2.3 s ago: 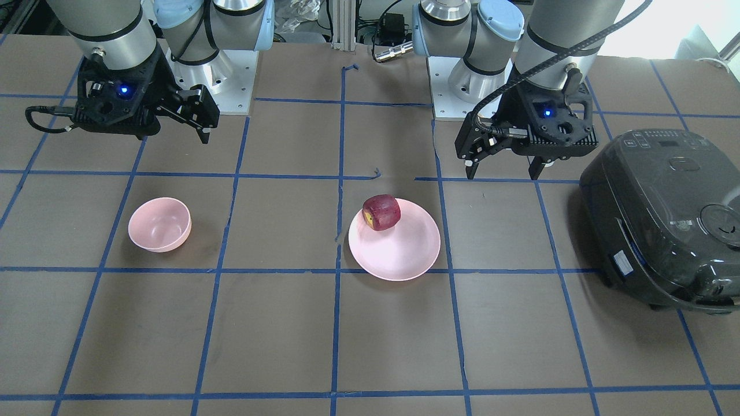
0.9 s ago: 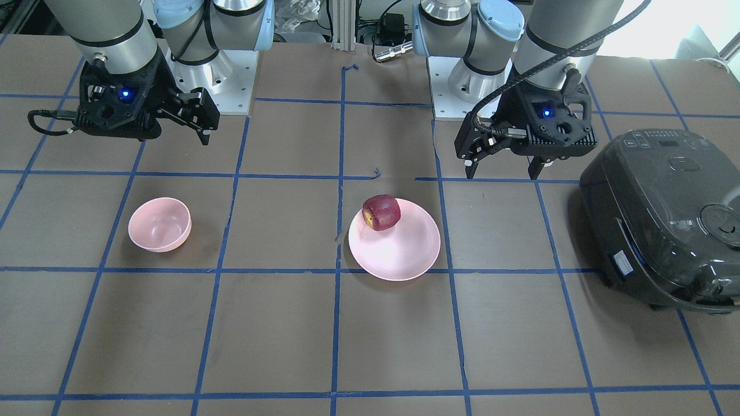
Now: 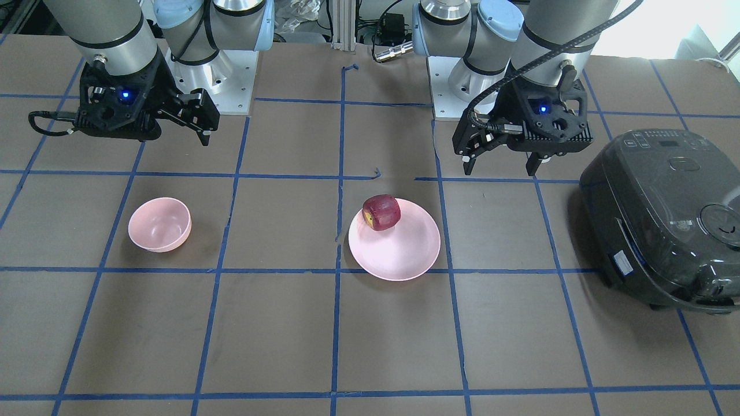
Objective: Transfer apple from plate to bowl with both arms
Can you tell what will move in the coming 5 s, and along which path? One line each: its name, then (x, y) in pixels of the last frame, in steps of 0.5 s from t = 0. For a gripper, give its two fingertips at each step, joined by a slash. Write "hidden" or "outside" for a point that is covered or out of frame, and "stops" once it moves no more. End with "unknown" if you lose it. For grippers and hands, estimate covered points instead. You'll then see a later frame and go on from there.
red apple: (382, 211) (382, 211) (382, 212) (382, 212) (382, 213) (382, 213) (382, 213) (381, 213) (368, 217) (355, 222) (347, 224)
small pink bowl: (160, 224) (160, 224) (160, 224) (160, 224) (160, 224) (160, 224) (160, 224) (161, 224) (173, 229) (186, 233) (217, 229)
robot's left gripper: (527, 173)/(470, 172) (528, 167)/(470, 167) (523, 168)/(467, 167) (488, 177)/(438, 185) (426, 186)/(385, 203) (408, 198)/(372, 215) (397, 199)/(365, 215) (393, 206)/(367, 218) (386, 214)/(360, 227) (364, 210)/(340, 227) (356, 207)/(333, 226)
robot's right gripper: (205, 141)/(147, 137) (205, 141)/(147, 137) (204, 141)/(147, 137) (204, 142)/(147, 138) (171, 159)/(112, 154) (118, 201)/(64, 197) (144, 223)/(96, 223) (158, 229)/(117, 229) (160, 230)/(131, 230) (153, 235)/(151, 235) (202, 232)/(200, 231)

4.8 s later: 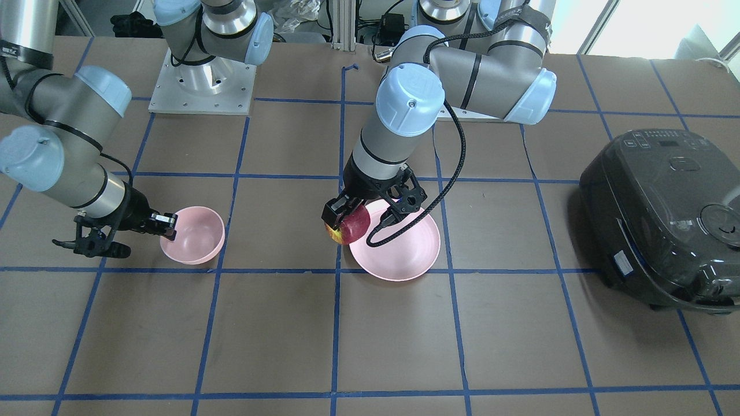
red apple: (348, 224) (347, 224) (342, 223) (322, 219) (301, 214) (288, 213) stops
small pink bowl: (193, 235) (242, 224) (282, 218) stops
robot's left gripper: (357, 207)/(334, 226) (356, 207)/(333, 226) (350, 205)/(329, 225) (334, 196)/(314, 216) (299, 190)/(279, 210) (292, 193)/(272, 213) (295, 198)/(264, 223) (323, 197)/(284, 216) (378, 160)/(326, 166) (467, 175)/(411, 172) (511, 185)/(453, 180)
robot's right gripper: (173, 235)/(171, 235) (232, 226)/(230, 226) (259, 217)/(256, 217) (246, 221)/(213, 220) (162, 219)/(105, 213) (107, 218)/(44, 207) (101, 216)/(37, 204) (106, 206)/(44, 192) (160, 185)/(101, 172) (208, 161)/(149, 154) (215, 148)/(158, 143)

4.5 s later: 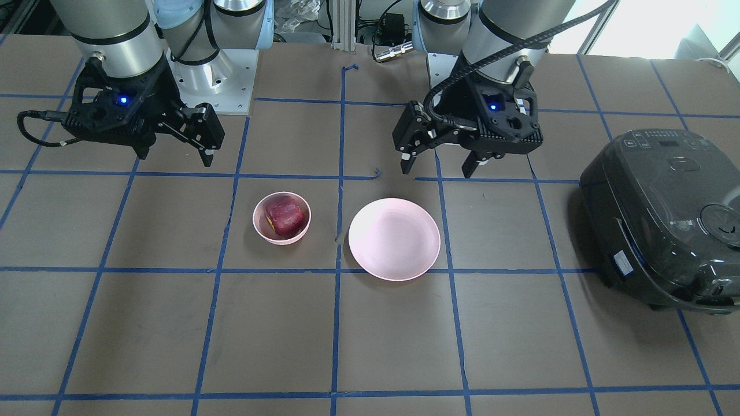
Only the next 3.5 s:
robot's left gripper: (462, 174)/(407, 171) (510, 185)/(452, 180) stops
robot's right gripper: (207, 163)/(148, 156) (215, 148)/(158, 143) (214, 144)/(157, 138) (214, 139)/(157, 133) (214, 136)/(157, 130) stops

